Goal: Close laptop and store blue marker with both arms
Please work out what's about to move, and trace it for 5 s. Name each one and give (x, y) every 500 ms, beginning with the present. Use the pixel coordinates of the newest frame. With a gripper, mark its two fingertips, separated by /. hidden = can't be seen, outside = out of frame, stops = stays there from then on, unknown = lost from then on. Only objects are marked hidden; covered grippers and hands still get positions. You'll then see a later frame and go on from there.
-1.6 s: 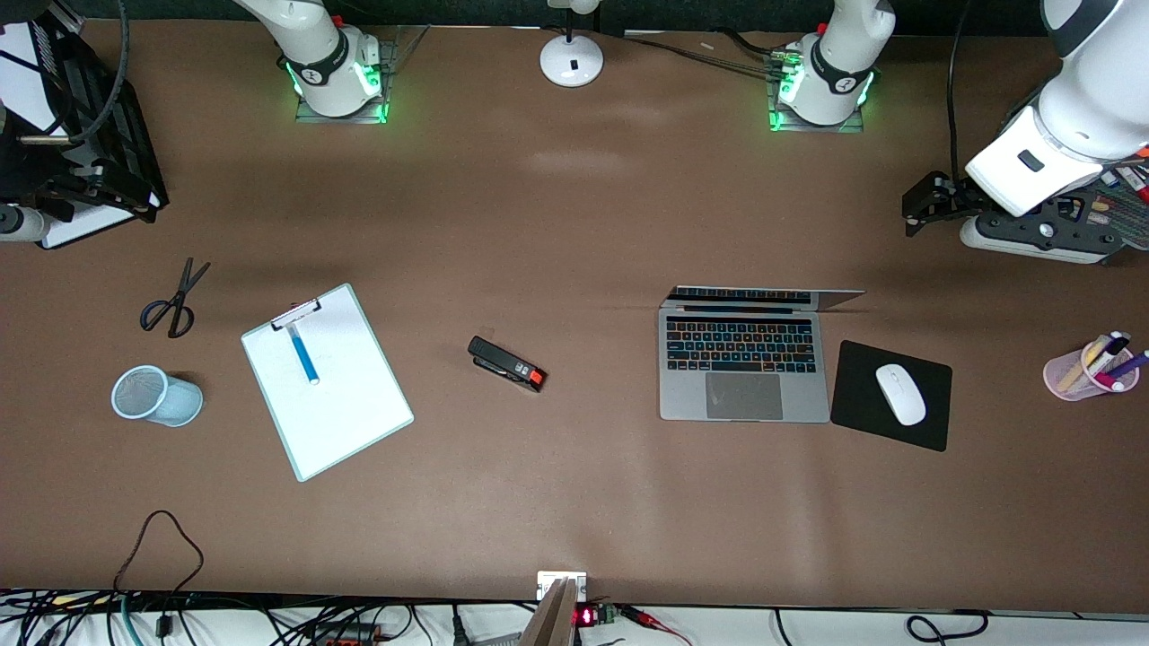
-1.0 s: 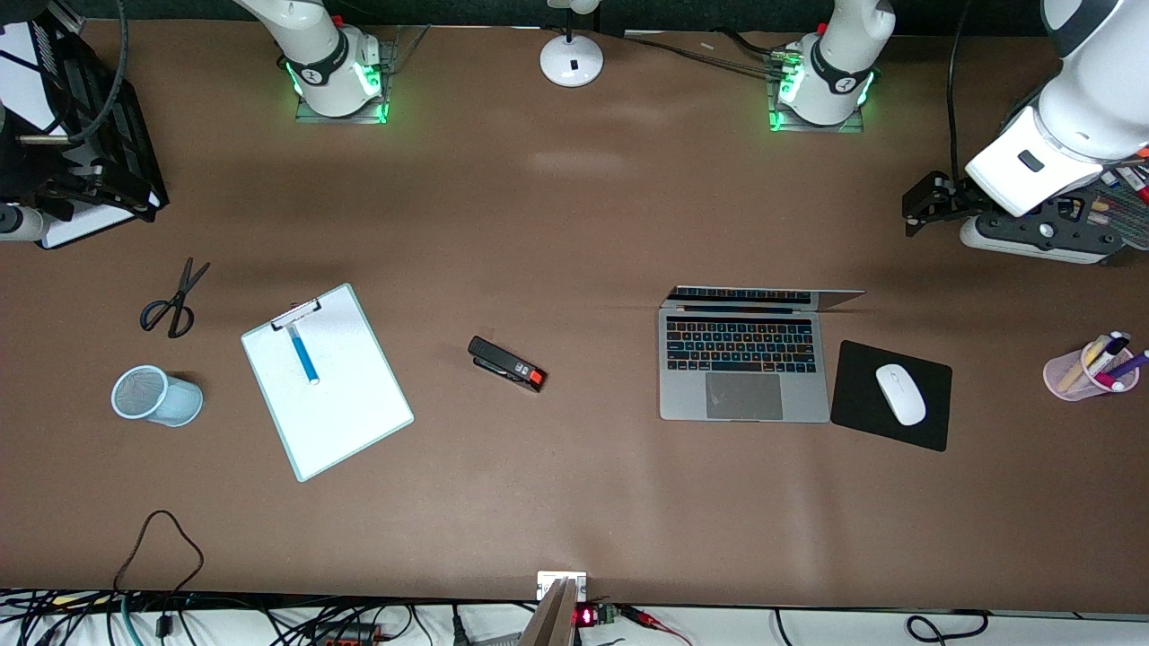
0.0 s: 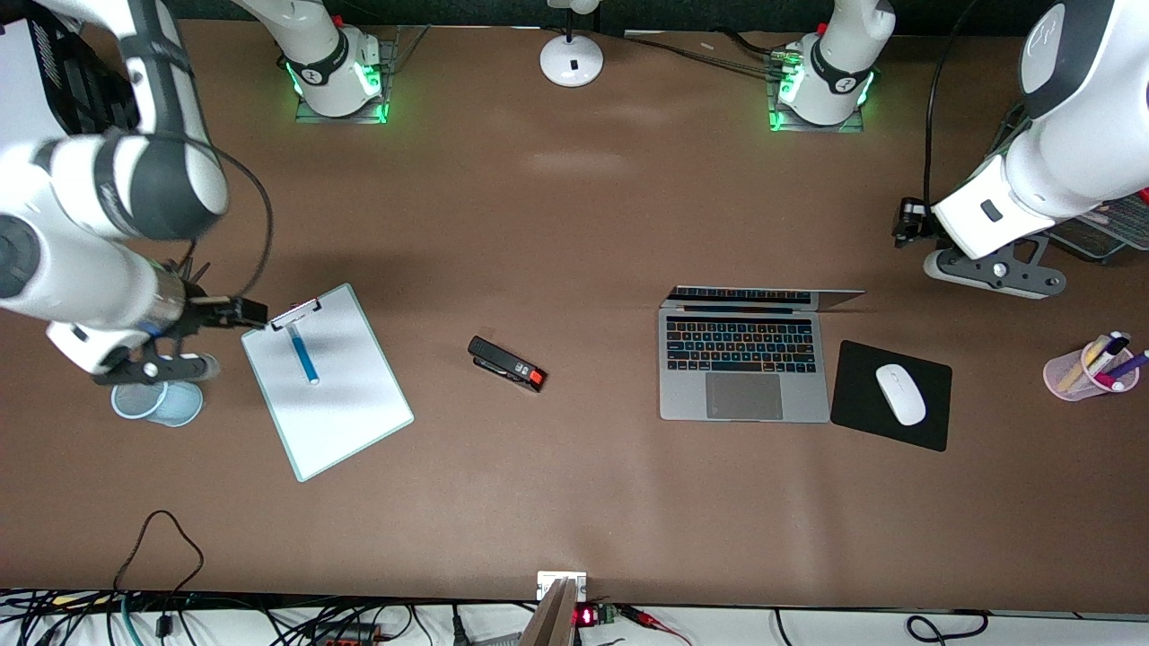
robot's left gripper: (897, 240)/(934, 248) (867, 218)/(868, 218) (788, 248)/(789, 248) (761, 286)/(761, 286) (765, 326)/(765, 326) (759, 367)/(760, 367) (748, 392)/(749, 392) (743, 401)/(743, 401) (746, 405)/(746, 406) (779, 380)/(780, 380) (818, 315)/(840, 320)
robot's right gripper: (197, 328)/(259, 324) (249, 373)/(303, 360) (276, 384)/(323, 364) (282, 384)/(323, 363) (293, 380)/(320, 366) (296, 378)/(320, 365) (301, 377)/(319, 367) stops

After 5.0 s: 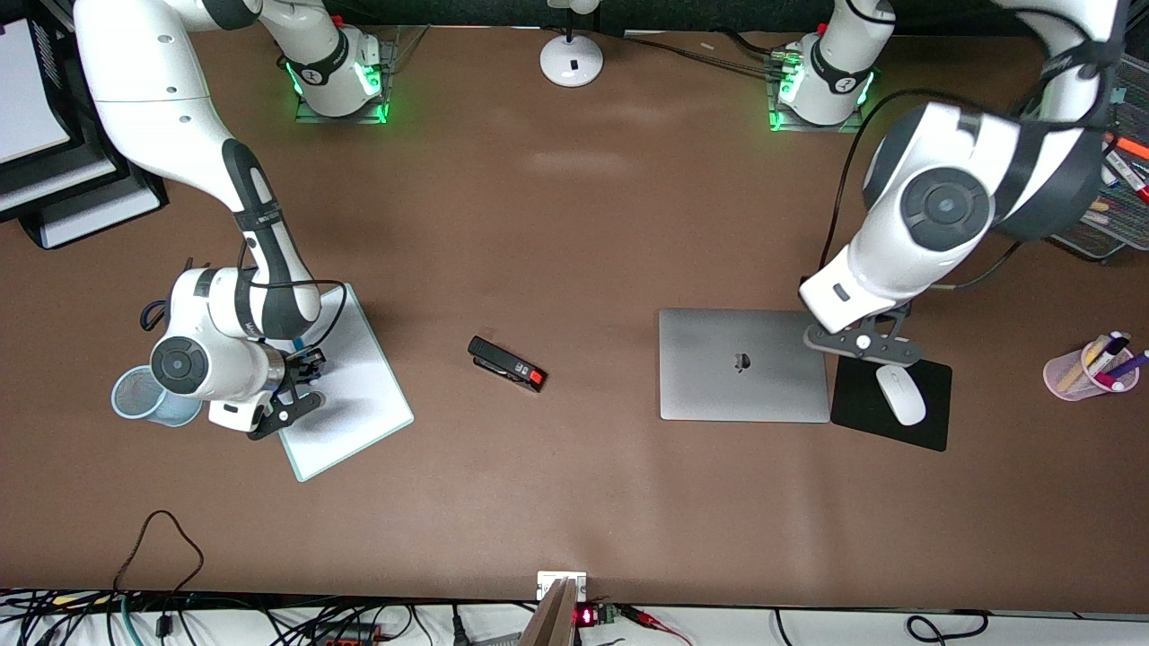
blue marker: (303, 353) (265, 368) (226, 383) (190, 393) (167, 384) (144, 376) (127, 380) (123, 388) (126, 388) (141, 391) (151, 389)
robot's left gripper: (819, 311)/(845, 316) (820, 279)/(885, 292) (857, 273)/(926, 283) (938, 272)/(1009, 276) (933, 247)/(1003, 252) (932, 247)/(1002, 251) stops
robot's right gripper: (305, 378)/(314, 374) (302, 385)/(311, 381) (265, 406)/(274, 400) (204, 404)/(212, 395) (157, 389)/(162, 378) (139, 369)/(143, 358) (130, 392)/(135, 381) (120, 395)/(125, 385) (132, 397)/(136, 387) (147, 398)/(152, 388) (151, 395)/(155, 385)

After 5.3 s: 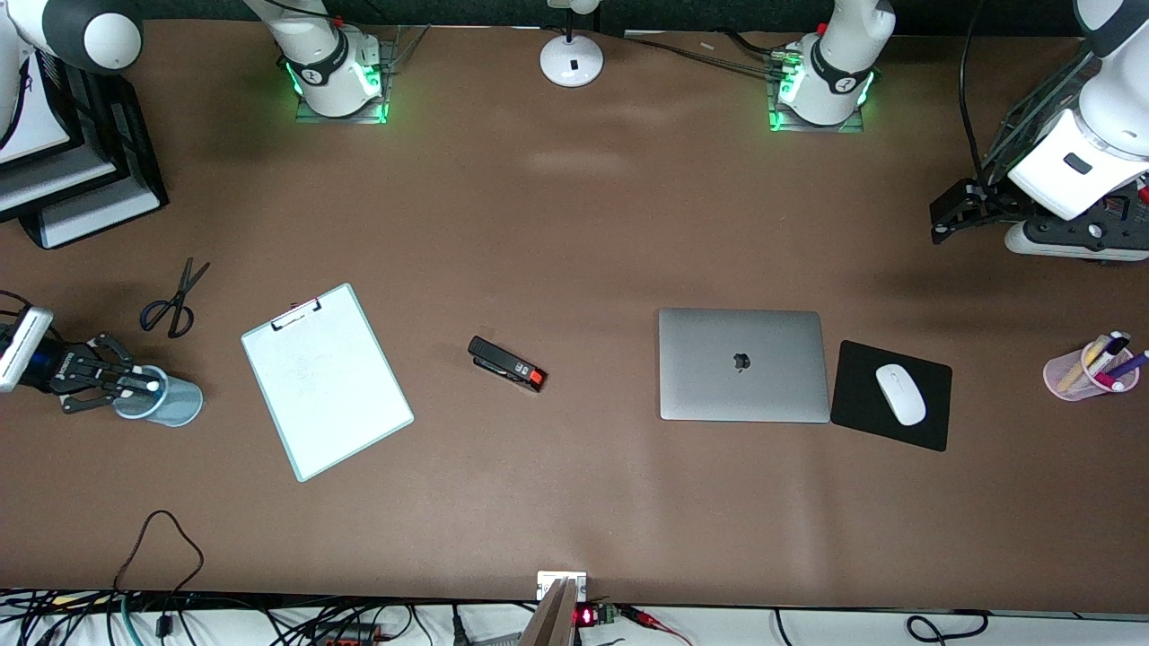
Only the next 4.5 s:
robot's right gripper: (156, 393)/(160, 383) (156, 392)/(160, 382) (127, 405)/(146, 360) (66, 377)/(86, 318) (97, 362)/(119, 297) (191, 343)/(230, 286) (201, 307)/(260, 284) (93, 263)/(163, 265) (43, 231)/(120, 234) (52, 218)/(127, 220)

